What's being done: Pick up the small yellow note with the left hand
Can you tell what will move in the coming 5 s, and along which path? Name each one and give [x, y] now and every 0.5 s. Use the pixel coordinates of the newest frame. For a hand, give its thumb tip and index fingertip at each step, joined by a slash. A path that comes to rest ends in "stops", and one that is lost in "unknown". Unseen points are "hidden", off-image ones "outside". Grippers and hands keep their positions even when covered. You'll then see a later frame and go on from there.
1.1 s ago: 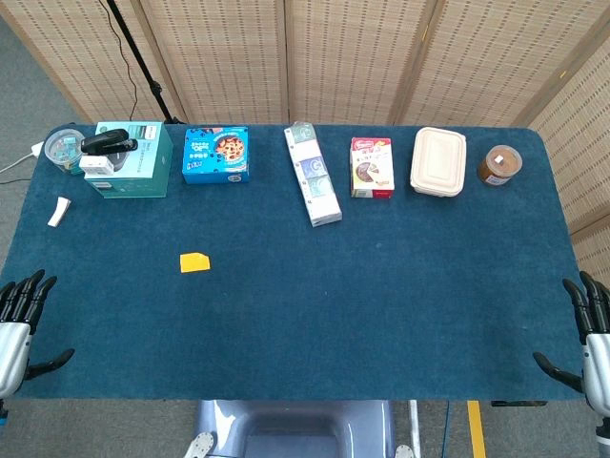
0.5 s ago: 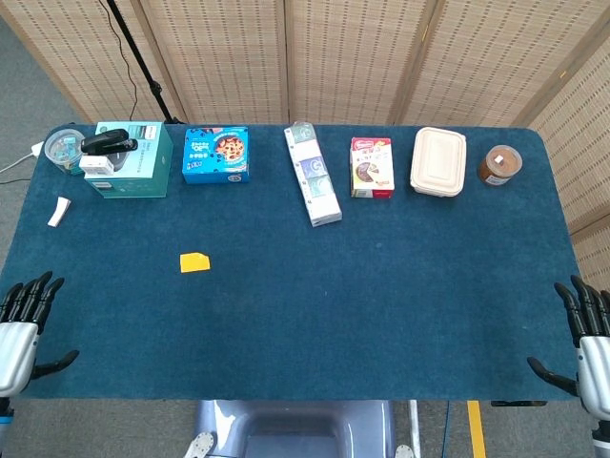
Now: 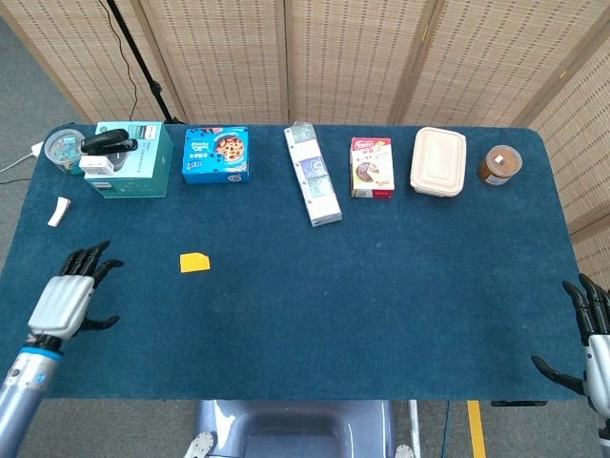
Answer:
left robot hand: [118, 318]/[123, 263] [156, 278]/[164, 250] [181, 263]/[190, 244] [197, 266]/[206, 248] [200, 268]/[208, 253] [202, 268]/[209, 254] [200, 269]/[206, 258] [199, 269]/[204, 260] [199, 266]/[205, 260] [197, 264]/[201, 261] [192, 264]/[195, 261]

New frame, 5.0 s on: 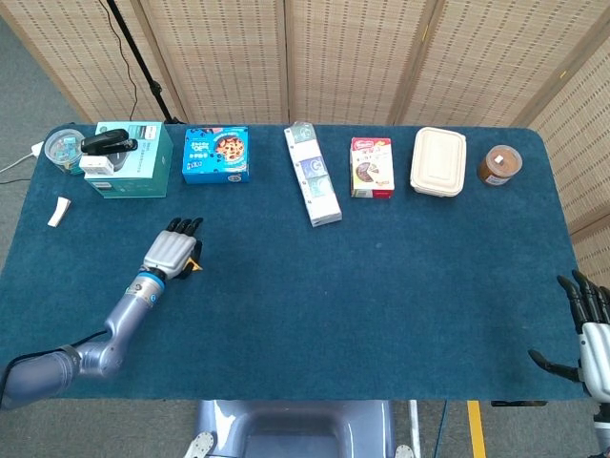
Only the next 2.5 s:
small yellow note: [193, 264] [165, 270] [137, 280] [131, 289] [166, 290] [177, 297]
left robot hand: [192, 264]/[195, 261] [163, 270]/[167, 267] [135, 280]/[140, 277] [129, 289]/[134, 286] [161, 290]/[166, 284] [168, 294]/[175, 285]

